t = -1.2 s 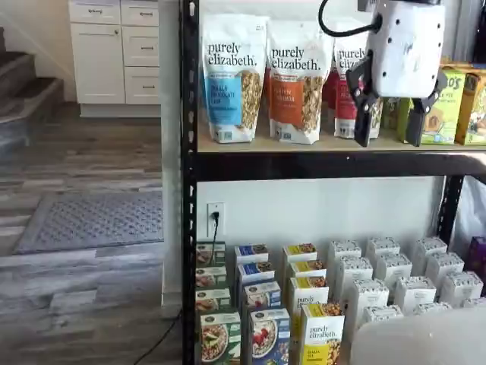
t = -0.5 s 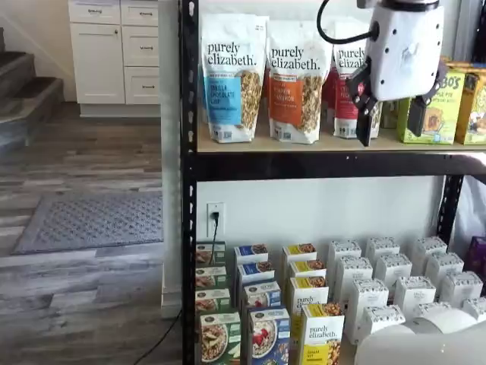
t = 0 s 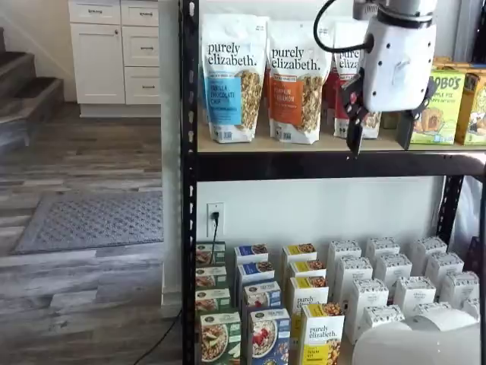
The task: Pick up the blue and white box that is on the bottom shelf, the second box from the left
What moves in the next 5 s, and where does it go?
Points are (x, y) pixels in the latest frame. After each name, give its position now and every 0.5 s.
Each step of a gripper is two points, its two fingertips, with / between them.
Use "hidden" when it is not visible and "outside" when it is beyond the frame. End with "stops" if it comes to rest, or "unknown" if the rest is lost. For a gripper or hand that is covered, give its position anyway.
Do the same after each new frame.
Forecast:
robot gripper: (355, 156)/(405, 149) (343, 178)/(389, 172) (328, 208)/(374, 203) (315, 240)/(358, 236) (305, 270)/(348, 266) (298, 293)/(338, 290) (289, 312)/(328, 309) (280, 326)/(317, 323) (274, 333)/(310, 329) (269, 339)/(304, 335) (265, 339)/(300, 335)

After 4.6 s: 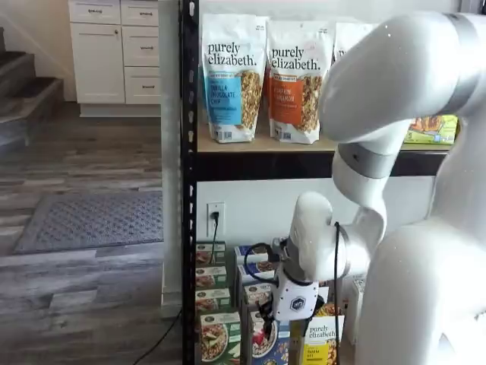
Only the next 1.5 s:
robot gripper: (268, 340)/(303, 336) (265, 338)/(299, 335) (262, 337)/(295, 333) (259, 335)/(292, 332)

